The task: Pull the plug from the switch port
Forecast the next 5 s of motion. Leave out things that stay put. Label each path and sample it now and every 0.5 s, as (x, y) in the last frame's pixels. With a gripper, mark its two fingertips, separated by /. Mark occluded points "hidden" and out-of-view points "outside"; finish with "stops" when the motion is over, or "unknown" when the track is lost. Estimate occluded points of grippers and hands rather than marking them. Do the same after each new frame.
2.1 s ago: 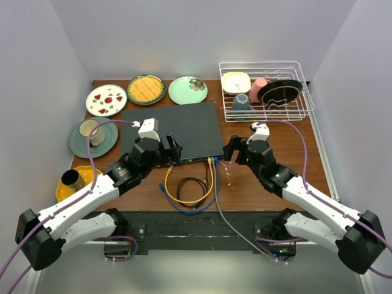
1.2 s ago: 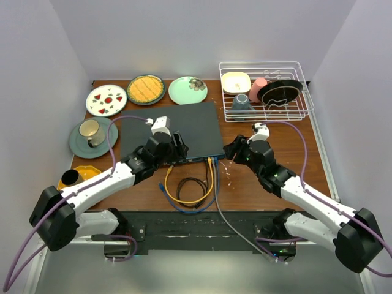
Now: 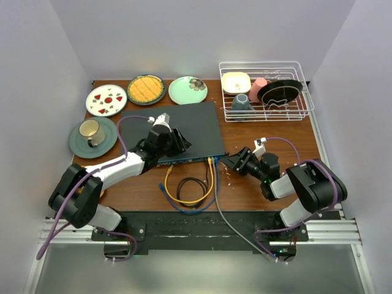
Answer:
robot's right gripper: (220, 159)/(225, 163) (217, 161)/(219, 166) (217, 161)/(219, 165) (218, 161)/(221, 165) (215, 157)/(218, 161) (215, 156)/(218, 160) (215, 157)/(217, 159) (215, 157)/(215, 158) (215, 157)/(216, 158) (218, 164)/(218, 165) (224, 164)/(224, 165)

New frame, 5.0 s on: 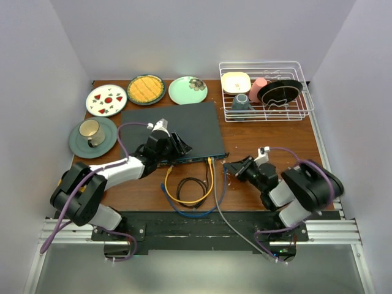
blue ethernet cable: (199, 197) (218, 183) (226, 187) (233, 186) (233, 190) stops
robot's left gripper: (183, 152)/(191, 148) (180, 150)/(191, 146) (178, 152)/(189, 147) (177, 154)/(188, 150) (178, 157)/(187, 152) (180, 161)/(190, 156) (180, 160)/(190, 155) (176, 152)/(185, 147) stops
robot's right gripper: (224, 164)/(224, 164) (237, 140)/(238, 140) (258, 145)/(260, 145) (258, 140)/(267, 143) (244, 159)/(255, 162) (236, 167)/(245, 169) (215, 160)/(222, 162) (216, 154)/(220, 157) (213, 162)/(216, 166) (213, 161)/(215, 164) (212, 157)/(214, 161)

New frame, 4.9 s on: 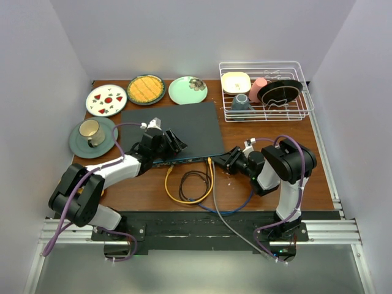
gray ethernet cable: (230, 218) (230, 218) (230, 218) (230, 218) (230, 218) (231, 219) (236, 227) (237, 191) (253, 185) (261, 189) (263, 190)
robot's right gripper: (212, 158)/(214, 161) (212, 157)/(214, 160) (210, 157)/(212, 160) (212, 157)/(213, 160) (212, 157)/(213, 158) (213, 158)/(213, 159) (219, 168)/(219, 169) (234, 134)/(235, 135) (273, 132)/(274, 133) (264, 118)/(276, 129) (215, 152)/(226, 154)

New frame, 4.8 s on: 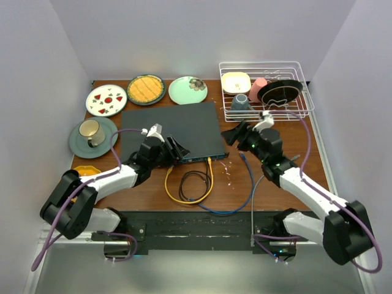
robot's left gripper: (179, 157)/(189, 152) (176, 158)/(189, 152) (175, 157)/(189, 151) (174, 154)/(186, 148) (172, 156)/(184, 150) stops
robot's right gripper: (223, 133)/(236, 136) (212, 152)/(221, 154) (210, 156)/(218, 158) (208, 158)/(214, 160) (207, 162)/(212, 165) (209, 158)/(213, 161) (208, 157)/(211, 159) (208, 157)/(210, 160) (208, 158)/(209, 158) (209, 158)/(209, 159) (213, 166)/(214, 167)

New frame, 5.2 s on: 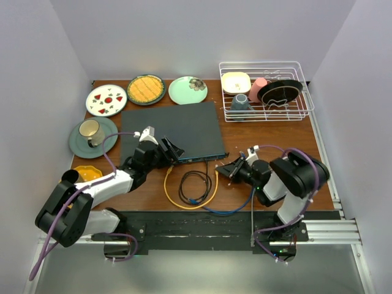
yellow ethernet cable: (190, 190) (207, 168) (226, 159) (229, 152) (221, 160) (219, 161) (218, 163) (216, 161) (198, 153) (179, 136) (243, 120)
robot's left gripper: (171, 157)/(183, 151) (170, 158)/(182, 152) (170, 159)/(182, 152) (171, 159)/(182, 153) (184, 157)/(199, 159) (204, 151)/(216, 170) (214, 167)/(225, 186) (217, 174)/(217, 174) (197, 167)/(197, 168) (185, 152)/(185, 152) (245, 139)/(246, 139)
robot's right gripper: (216, 168)/(216, 168) (231, 132)/(231, 132) (246, 130)/(247, 130) (249, 119)/(250, 119) (239, 129)/(240, 129) (235, 130)/(236, 131) (233, 131)/(234, 132) (231, 133)/(235, 134) (229, 135)/(236, 136) (237, 132)/(244, 133) (254, 135)/(260, 136)

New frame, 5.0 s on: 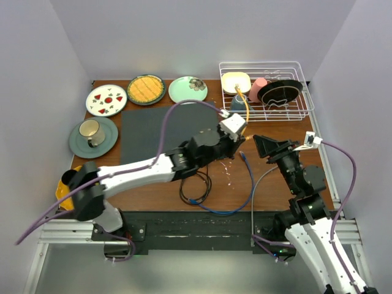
yellow ethernet cable: (242, 119) (269, 136) (267, 167) (265, 178) stops
robot's left gripper: (244, 137)/(244, 138) (272, 145)/(275, 149) (249, 136)/(263, 148) (200, 126)/(221, 131) (167, 148)/(185, 144) (165, 155)/(172, 151) (168, 155)/(171, 153) stops
robot's right gripper: (254, 135)/(260, 136) (258, 134)/(265, 135) (256, 133)/(263, 134) (238, 134)/(244, 136) (220, 146)/(225, 147) (212, 152)/(218, 153) (210, 161)/(215, 162) (206, 161)/(211, 163) (203, 156)/(207, 158) stops

